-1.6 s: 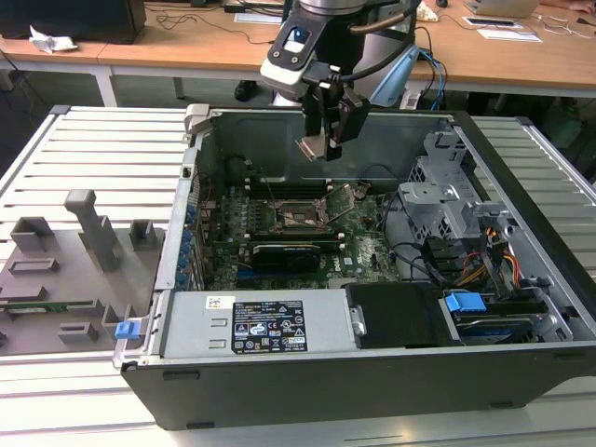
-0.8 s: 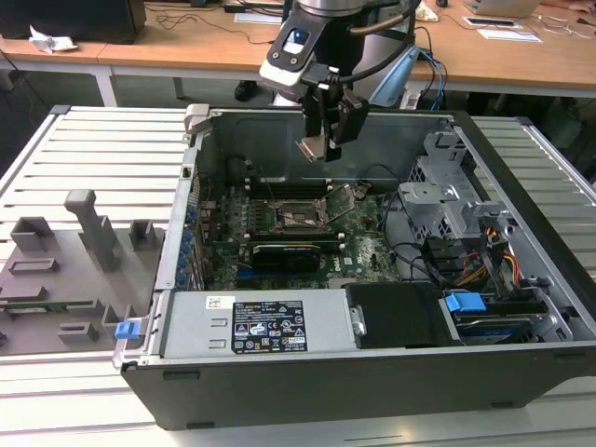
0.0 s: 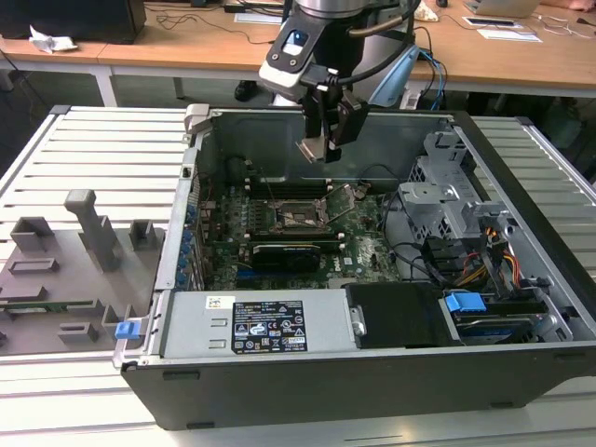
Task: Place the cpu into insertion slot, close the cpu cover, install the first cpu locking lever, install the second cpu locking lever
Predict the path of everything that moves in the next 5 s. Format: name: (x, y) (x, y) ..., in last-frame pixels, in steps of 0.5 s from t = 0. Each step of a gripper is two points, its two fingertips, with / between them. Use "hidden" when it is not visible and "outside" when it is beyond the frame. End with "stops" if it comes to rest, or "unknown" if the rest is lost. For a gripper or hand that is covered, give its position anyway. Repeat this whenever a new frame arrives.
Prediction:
square silver CPU chip: (316, 149) (315, 150) (314, 152) (314, 154) (314, 154) (314, 155) (314, 156) (313, 157) stops
gripper: (330, 162)/(314, 143) (330, 163)/(314, 144) (329, 165)/(313, 146) (329, 168)/(313, 149) (328, 169)/(313, 149) (328, 169)/(313, 150) (328, 170)/(313, 151) (328, 171)/(313, 152) stops

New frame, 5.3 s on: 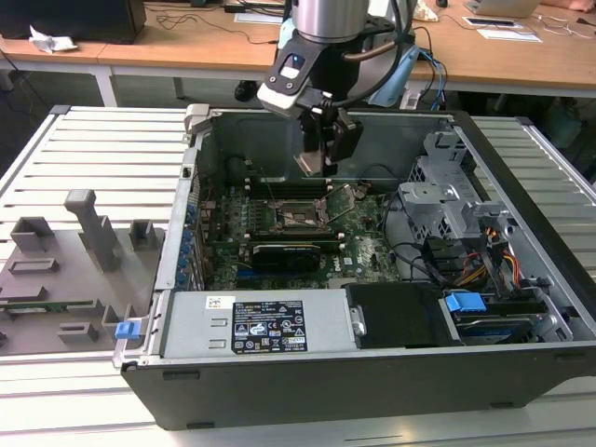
square silver CPU chip: (312, 162) (312, 164) (312, 165) (311, 166) (311, 167) (311, 170) (311, 175) (311, 180) (311, 183) (311, 186) (310, 189)
gripper: (326, 176)/(312, 157) (326, 178)/(311, 159) (326, 179)/(312, 160) (326, 179)/(312, 160) (325, 181)/(312, 161) (324, 184)/(313, 164) (322, 190)/(314, 169) (320, 195)/(315, 174) (319, 199)/(314, 178) (319, 202)/(314, 181) (318, 204)/(313, 183)

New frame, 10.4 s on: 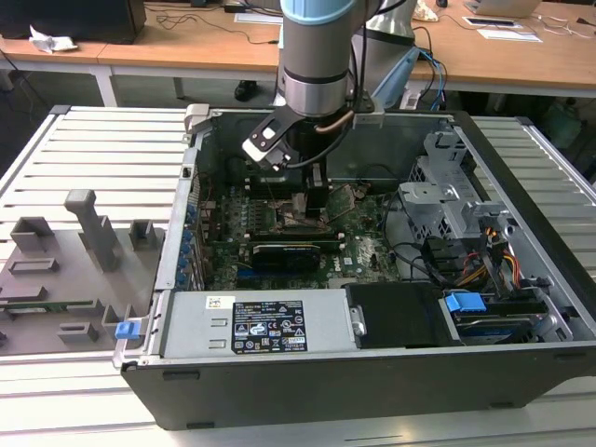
gripper: (312, 217)/(309, 198) (310, 218)/(307, 198) (310, 218)/(307, 199) (310, 218)/(307, 199) (310, 219)/(307, 199) (309, 219)/(307, 200) (309, 220)/(306, 200) (308, 219)/(305, 200) (304, 221)/(301, 201) stops

